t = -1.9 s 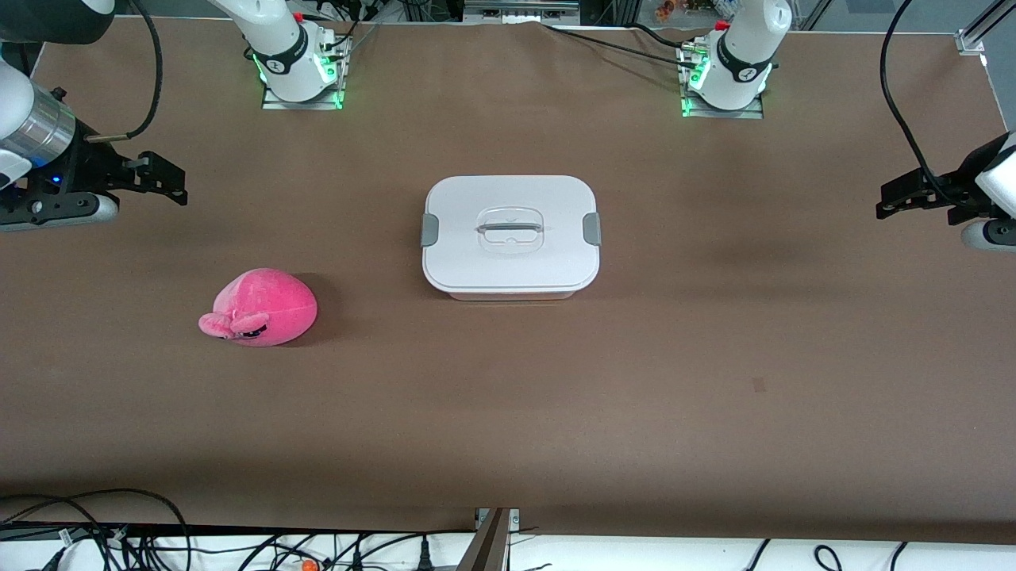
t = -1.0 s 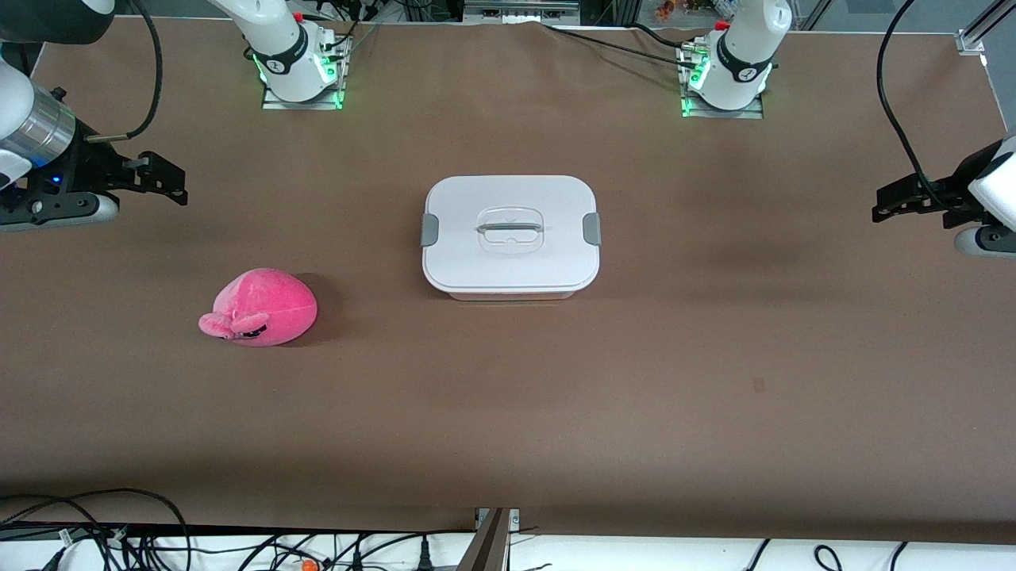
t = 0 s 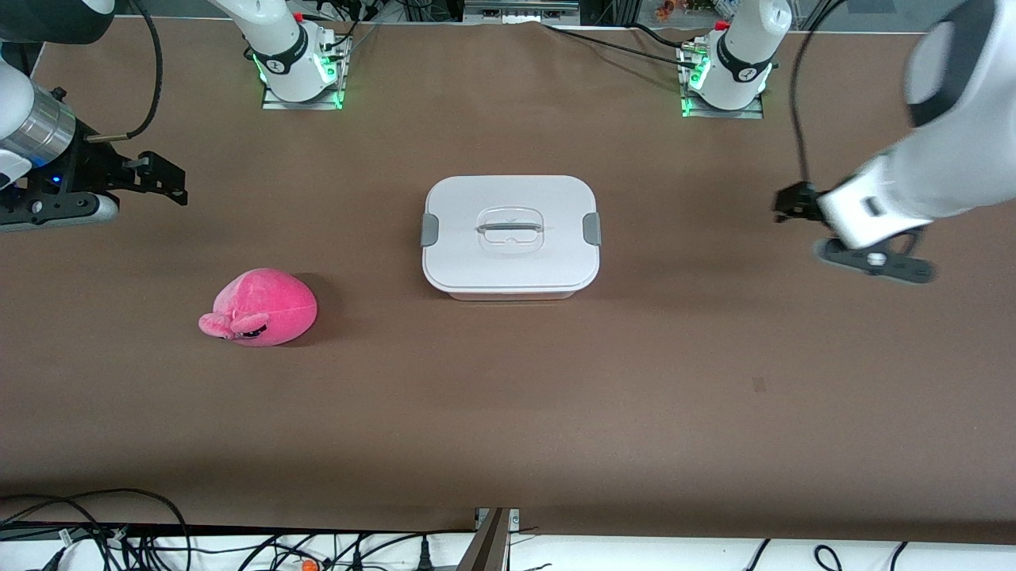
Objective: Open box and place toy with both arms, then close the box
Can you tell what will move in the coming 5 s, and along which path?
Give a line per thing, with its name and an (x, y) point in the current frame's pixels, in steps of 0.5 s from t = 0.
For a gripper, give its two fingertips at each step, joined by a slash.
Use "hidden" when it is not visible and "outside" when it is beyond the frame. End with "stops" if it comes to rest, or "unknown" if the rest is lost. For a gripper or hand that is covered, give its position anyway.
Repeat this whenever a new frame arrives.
white box lid with grey clips: (511, 233) (511, 233) (511, 233) (511, 233) (511, 233) (511, 233) (511, 233) (511, 233) (513, 232) (547, 232) (676, 256)
robot's left gripper: (783, 214)/(843, 229) (649, 187)/(698, 216) (568, 165)/(605, 203) (525, 169)/(547, 213) (512, 196)/(523, 239) (511, 199)/(519, 241) (511, 204)/(517, 238) (513, 221)/(513, 224) (512, 220)/(513, 223) (529, 211)/(529, 214) (675, 235)/(677, 239)

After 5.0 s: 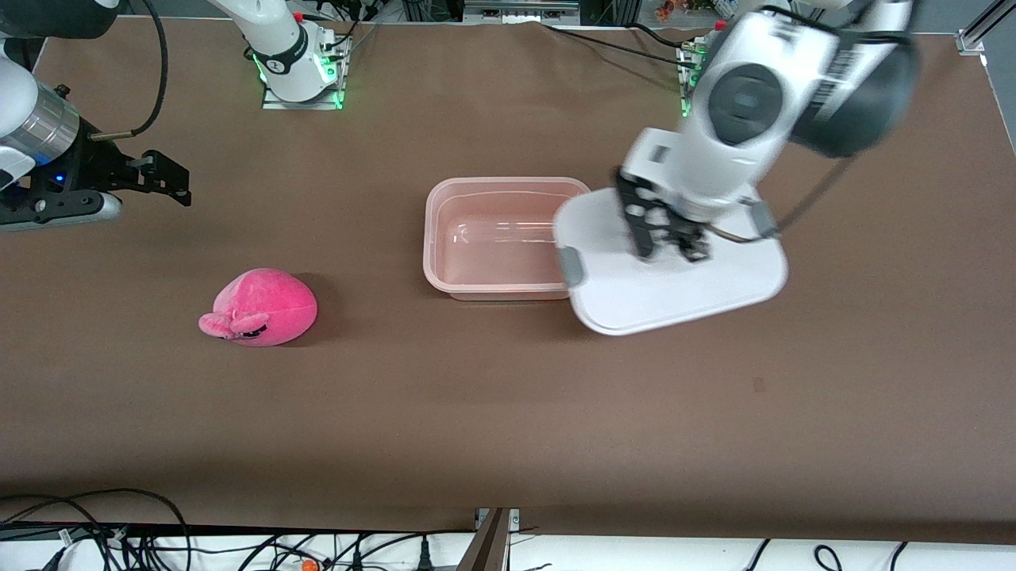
white box lid with grey clips: (670, 255) (825, 278) (865, 277) (891, 276) stops
pink plush toy: (260, 308) (260, 308) (260, 308) (260, 308) (262, 308) (272, 303) (291, 291) (345, 269) (410, 240) (454, 221) (475, 235)
robot's left gripper: (668, 233)/(670, 237) (840, 264)/(842, 269) (914, 264)/(915, 268) (903, 265)/(905, 269) stops
robot's right gripper: (122, 208)/(186, 201) (132, 214)/(194, 207) (185, 266)/(238, 261) (211, 299)/(259, 294) (228, 299)/(264, 296) (242, 301)/(246, 301) (253, 290)/(257, 289) (329, 257)/(332, 253) (409, 221)/(410, 217) (457, 202)/(458, 198) (478, 220)/(478, 217)

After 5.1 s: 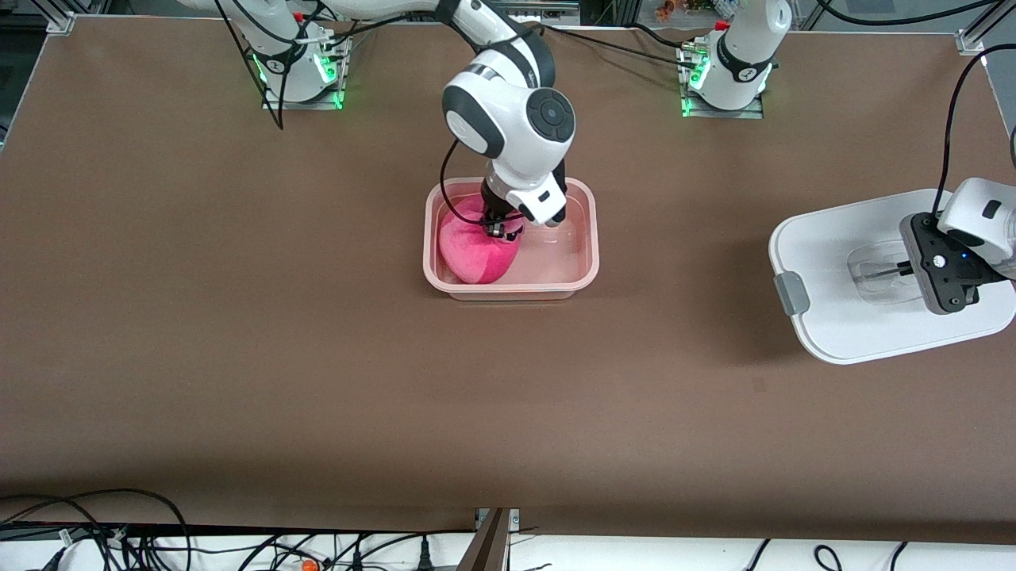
white box lid with grey clips: (892, 276) (892, 276) (891, 276) (891, 276) (891, 276) (891, 276) (840, 277) (745, 267) (619, 240) (548, 217) (515, 223)
pink plush toy: (481, 239) (503, 244) (527, 244) (527, 244) (527, 244) (527, 244) (527, 244) (527, 244) (527, 244) (527, 244) hidden
robot's left gripper: (906, 265)/(907, 269) (905, 265)/(906, 269) (903, 265)/(904, 269) (904, 265)/(906, 269) (904, 265)/(906, 269) (903, 265)/(905, 269) (856, 267)/(857, 272) (760, 259)/(760, 263) (617, 227)/(617, 231) (549, 201)/(548, 205) (517, 208)/(517, 212)
robot's right gripper: (484, 223)/(485, 220) (506, 248)/(509, 223) (532, 248)/(543, 213) (491, 284)/(517, 246) (367, 278)/(414, 241) (248, 232)/(306, 206) (165, 198)/(225, 191) (156, 197)/(216, 194) (138, 198)/(200, 197) stops

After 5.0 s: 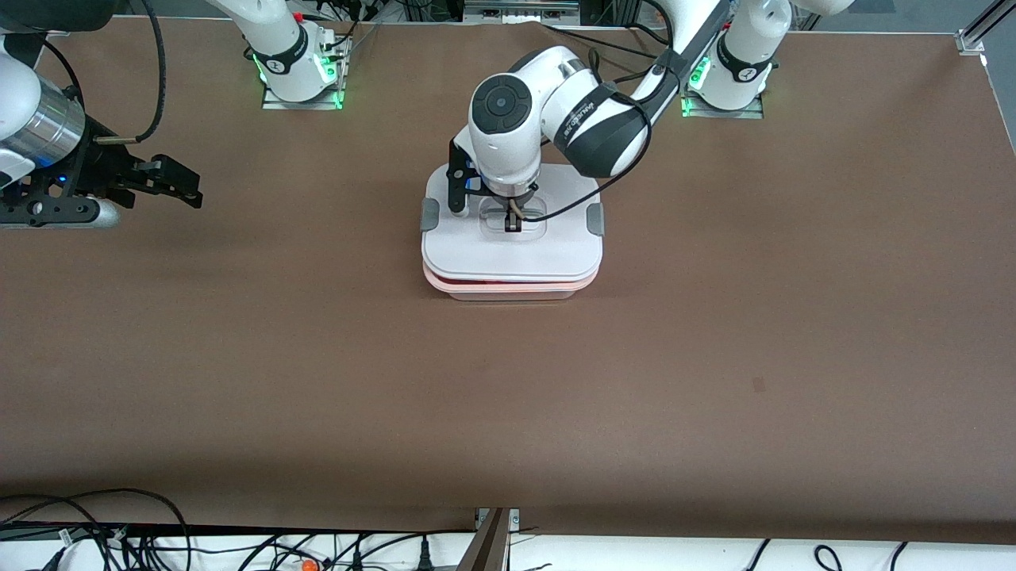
robot's left gripper: (515, 210)/(515, 213) (514, 215)/(514, 218) (514, 218)/(514, 221) (515, 221)/(515, 225) (513, 224)/(513, 227) (510, 221)/(511, 227) (538, 229)/(547, 268) (640, 285)/(669, 332) (720, 309)/(761, 352) (873, 307)/(941, 337) (908, 239)/(974, 248)

